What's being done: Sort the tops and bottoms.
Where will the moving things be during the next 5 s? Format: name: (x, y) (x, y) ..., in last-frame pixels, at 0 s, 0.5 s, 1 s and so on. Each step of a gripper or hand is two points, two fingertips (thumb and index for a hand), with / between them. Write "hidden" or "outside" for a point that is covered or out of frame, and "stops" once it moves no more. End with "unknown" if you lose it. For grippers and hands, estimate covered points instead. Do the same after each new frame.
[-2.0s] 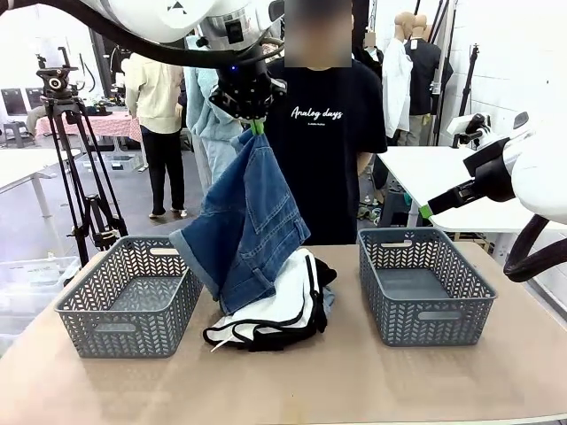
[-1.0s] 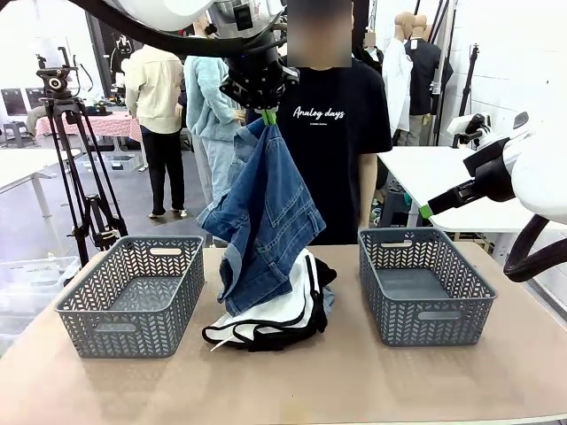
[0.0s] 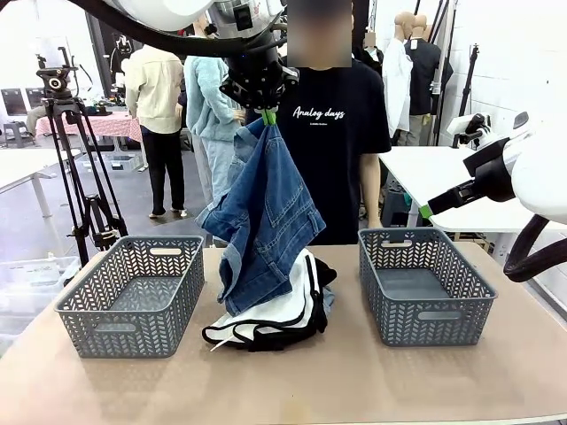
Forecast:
blue denim shorts: (260, 218) (260, 218) (260, 218) (260, 218) (260, 218) (260, 218) (299, 203) (347, 185) (416, 202) (356, 180) (374, 182)
hand on the right: (372, 234)/(378, 244) (431, 175)/(440, 183) (418, 184)/(421, 205) (419, 189)/(424, 205) (414, 185)/(422, 205) (412, 186)/(420, 207) (412, 184)/(418, 205) (411, 182)/(416, 202) outside (408, 189)/(414, 211) (399, 202)/(404, 221)
robot's left gripper: (272, 120)/(271, 120) (272, 120)/(271, 120) (272, 120)/(271, 120) (272, 120)/(271, 120) (272, 120)/(271, 120) (272, 120)/(271, 120) (273, 120)/(273, 120) (340, 56)/(340, 56) (402, 66)/(402, 66) (391, 49)/(391, 50) (396, 70)/(396, 70)
robot's right gripper: (453, 202)/(423, 213) (453, 202)/(423, 213) (453, 202)/(423, 213) (453, 202)/(423, 213) (454, 202)/(424, 212) (514, 197)/(481, 205) (534, 213)/(500, 219) stops

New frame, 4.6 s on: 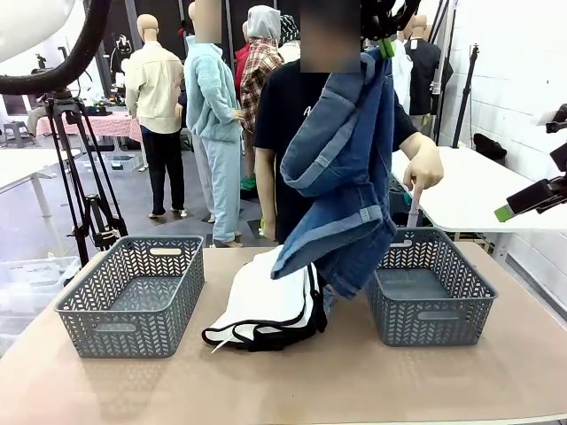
blue denim shorts: (344, 175) (382, 183) (419, 192) (438, 213) (430, 248) (429, 254) (429, 261) (428, 265) (426, 269) stops
hand on the right: (408, 189)/(414, 211) (396, 206)/(401, 223) (385, 223)/(389, 236) (376, 233)/(380, 243) (373, 232)/(377, 243) outside outside outside outside outside outside
robot's left gripper: (391, 52)/(391, 52) (402, 68)/(402, 68) (438, 54)/(438, 54) (432, 84)/(432, 84) (428, 162)/(428, 162) (416, 169)/(416, 169) (421, 201)/(421, 201) (429, 258)/(428, 258) (428, 269)/(427, 269) (434, 248)/(414, 247) (439, 230)/(399, 230)

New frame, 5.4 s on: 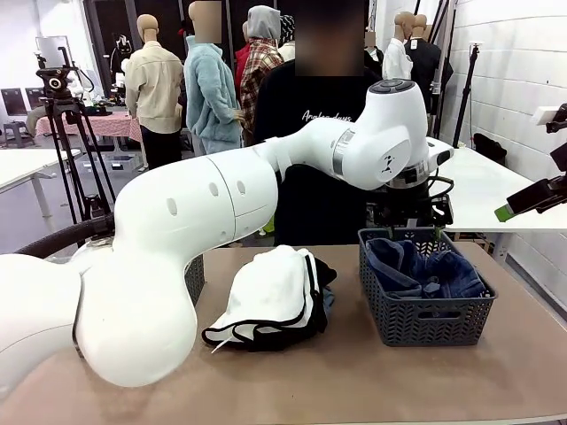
robot's left gripper: (441, 235)/(398, 235) (441, 235)/(398, 234) (441, 235)/(398, 235) (431, 218)/(388, 214) (409, 201)/(367, 194) (410, 213)/(368, 202) (413, 207)/(371, 197) (351, 195)/(319, 185) (291, 197)/(265, 185) (215, 251)/(185, 237) (206, 268)/(175, 254)

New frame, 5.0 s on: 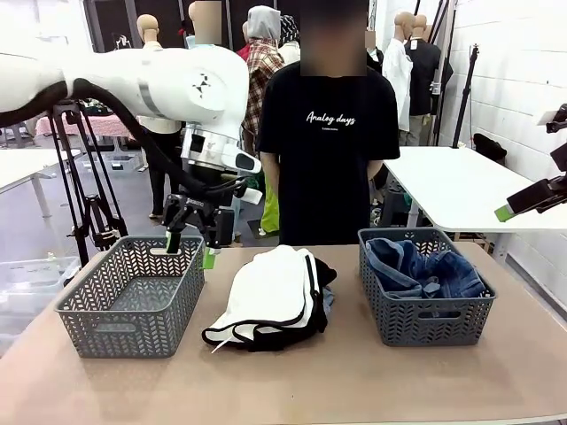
robot's left gripper: (206, 268)/(175, 254) (200, 255)/(174, 242) (129, 249)/(107, 240) (142, 240)/(121, 229) stops
robot's right gripper: (533, 210)/(499, 217) (533, 210)/(499, 216) (534, 210)/(499, 216) (534, 210)/(499, 216) (534, 210)/(499, 216) (501, 186)/(472, 192) (385, 185)/(363, 193) (379, 186)/(358, 195) (330, 206)/(308, 219) (284, 227)/(264, 241) (288, 248)/(269, 266)

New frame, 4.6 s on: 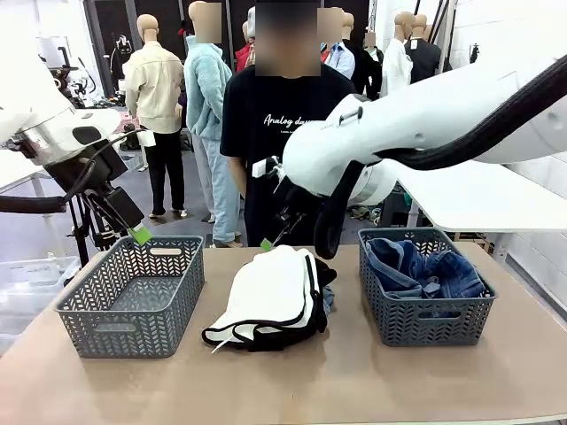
white garment with black trim: (268, 297) (268, 297) (267, 298) (267, 298) (267, 299) (267, 299) (271, 285) (279, 262) (295, 216) (299, 217) (306, 192)
robot's right gripper: (284, 232)/(264, 247) (291, 250)/(271, 268) (295, 252)/(274, 269) (298, 258)/(276, 276) (300, 263)/(279, 281) (293, 269)/(279, 281) (287, 272)/(283, 276) (295, 237)/(293, 238) (311, 167)/(309, 168) (309, 182)/(308, 183) (320, 136)/(318, 137)

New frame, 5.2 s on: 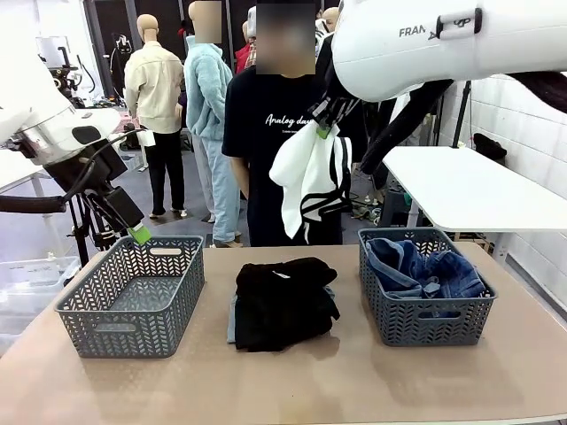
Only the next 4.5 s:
hand on the left: outside outside outside outside (272, 236)/(269, 243) (271, 240)/(267, 248) (269, 246)/(264, 254) (270, 247)/(264, 255) (272, 246)/(266, 254) (275, 246)/(268, 253)
hand on the right: outside outside outside outside (370, 239)/(375, 249) (371, 241)/(375, 250) (372, 242)/(376, 252) (382, 226)/(386, 235) (398, 197)/(402, 207) (414, 169)/(418, 179)

